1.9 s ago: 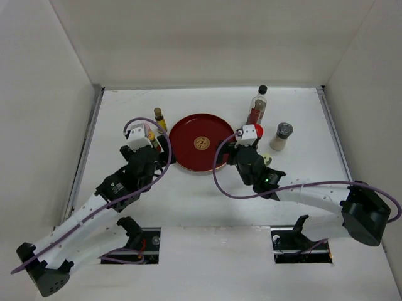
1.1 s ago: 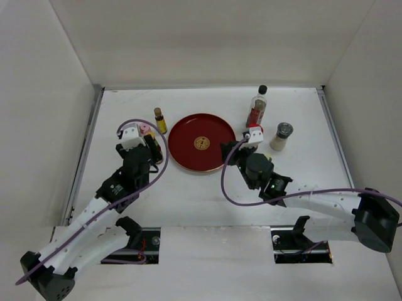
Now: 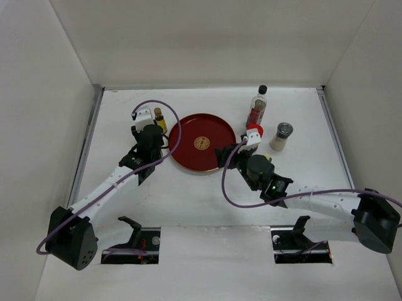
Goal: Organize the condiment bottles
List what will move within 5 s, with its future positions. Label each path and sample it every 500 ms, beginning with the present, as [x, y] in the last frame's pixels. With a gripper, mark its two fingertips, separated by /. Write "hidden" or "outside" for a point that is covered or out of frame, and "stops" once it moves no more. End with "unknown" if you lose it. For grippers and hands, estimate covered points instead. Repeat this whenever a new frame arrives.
red sauce bottle with yellow cap: hidden [162, 144] [186, 127] [196, 118] hidden [191, 114] stops
small yellow-label bottle: [160, 121] [160, 121] [160, 121] [160, 121] [160, 121] [160, 121] [160, 121] [160, 121] [162, 122] [176, 126] [181, 129]
robot's left gripper: [146, 135]/[154, 133] [146, 132]/[155, 130] [179, 110]/[188, 110] [192, 102]/[200, 102] [184, 99]/[200, 99] [170, 95]/[190, 92] [151, 113]/[166, 109] [155, 112]/[161, 111] [154, 111]/[161, 109] [171, 117]/[178, 116] [174, 120]/[185, 119]
robot's right gripper: [215, 148]/[231, 143] [218, 145]/[235, 141] [225, 142]/[241, 140] [229, 140]/[244, 139] stops

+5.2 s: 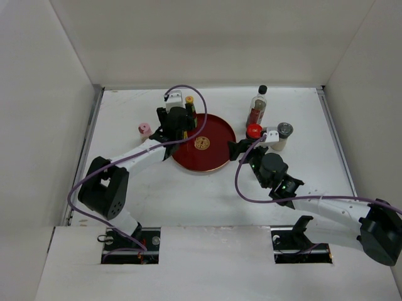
pink-capped shaker: [146, 134] hidden hidden hidden hidden hidden hidden hidden [180, 149] stops
robot's left gripper: [171, 119]/[189, 117] [141, 124]/[163, 117] [135, 137]/[153, 129] [140, 128]/[150, 123] [139, 130]/[149, 126] [144, 132]/[155, 128] [170, 143]/[182, 141] [173, 143]/[185, 142] [169, 142]/[190, 140] [165, 139]/[175, 138] [145, 159]/[159, 153]
robot's right gripper: [228, 141]/[245, 139] [228, 141]/[245, 139] [227, 142]/[244, 140] [227, 142]/[244, 140] [227, 142]/[244, 140] [227, 142]/[244, 140] [226, 143]/[243, 141] [226, 142]/[243, 141] [235, 141]/[238, 141] [235, 142]/[248, 140] [252, 133]/[274, 134]

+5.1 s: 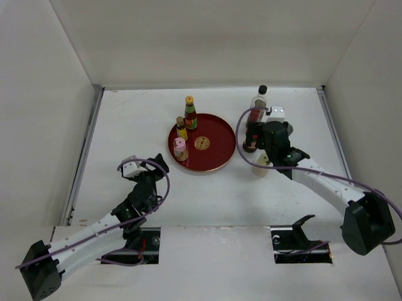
red-lidded jar: [252, 138] [252, 138] [252, 138] [241, 131] [215, 116] [211, 116] stops
tall clear bottle with black cap: [257, 109] [257, 109] [257, 109] [257, 109] [257, 109] [257, 109] [257, 109] [257, 109] [257, 109] [250, 114] [232, 126]
robot's right gripper: [248, 134]/[270, 134] [243, 130]/[264, 130] [245, 132]/[260, 132] [237, 124]/[254, 122] [208, 113]/[223, 110] [204, 113]/[220, 110] [207, 98]/[228, 96] [254, 79]/[276, 82] [255, 89]/[269, 90] [262, 95]/[269, 96] [231, 105]/[239, 104]

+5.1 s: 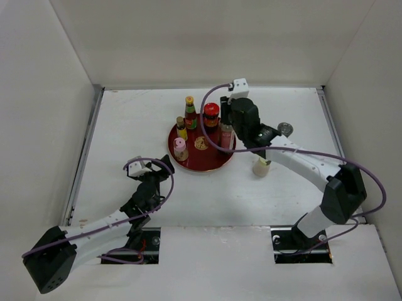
tall clear bottle with black cap: [227, 129] [214, 126] [204, 125] [200, 124] stops
shaker with pale yellow cap: [262, 165] [262, 165] [262, 165] [262, 165] [262, 165] [247, 150] [207, 146] [200, 152] stops
robot's right gripper: [222, 107]/[230, 105] [197, 103]/[205, 101] [186, 102]/[204, 98] [248, 126]/[250, 126] [256, 158]/[275, 160] [252, 147]/[263, 148] [200, 138]/[212, 136] [195, 146]/[206, 143] [193, 146]/[213, 140] [270, 114]/[290, 121] [276, 126]/[296, 132]

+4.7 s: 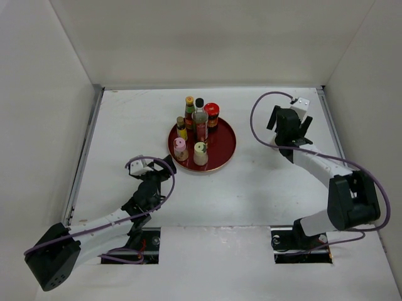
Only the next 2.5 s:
grinder with dark lid: [281, 137] [276, 134] [250, 129] [219, 133] [221, 135] [222, 135]
robot's right gripper: [277, 120]/[297, 127] [279, 126]/[294, 131] [238, 120]/[253, 121] [214, 127]/[228, 126] [217, 125]/[238, 123] [252, 137]/[273, 142]

